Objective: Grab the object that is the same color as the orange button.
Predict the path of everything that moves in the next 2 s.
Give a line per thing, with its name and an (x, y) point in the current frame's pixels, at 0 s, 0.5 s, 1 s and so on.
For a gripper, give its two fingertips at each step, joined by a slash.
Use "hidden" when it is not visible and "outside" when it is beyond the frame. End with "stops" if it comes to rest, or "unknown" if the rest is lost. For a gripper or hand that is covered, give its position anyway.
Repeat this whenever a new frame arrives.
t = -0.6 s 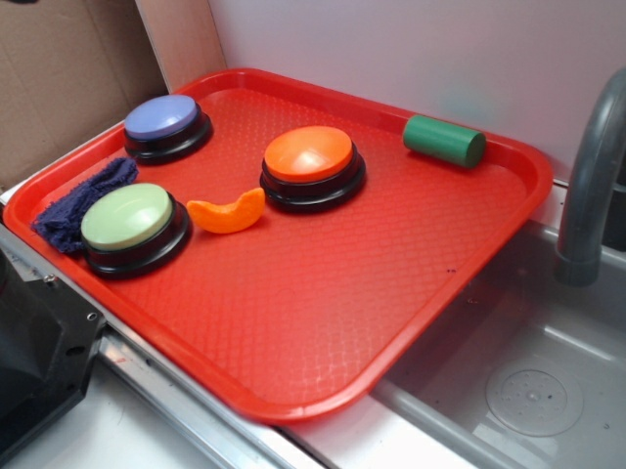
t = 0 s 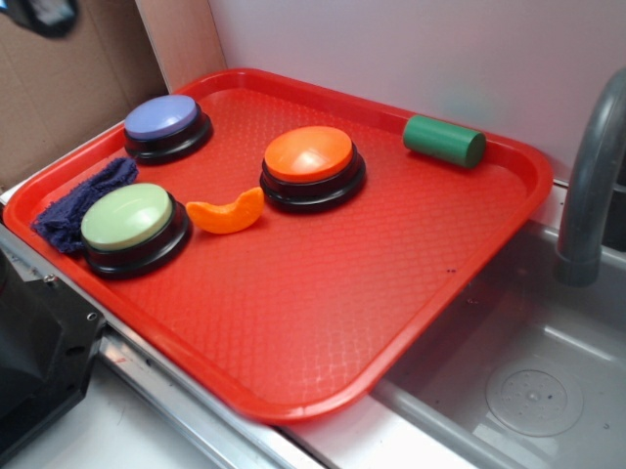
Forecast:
robot's right gripper: (28, 25)/(75, 45) (180, 141)/(202, 177) (194, 166)/(217, 206) (219, 200)/(240, 241) (258, 218)/(273, 250)

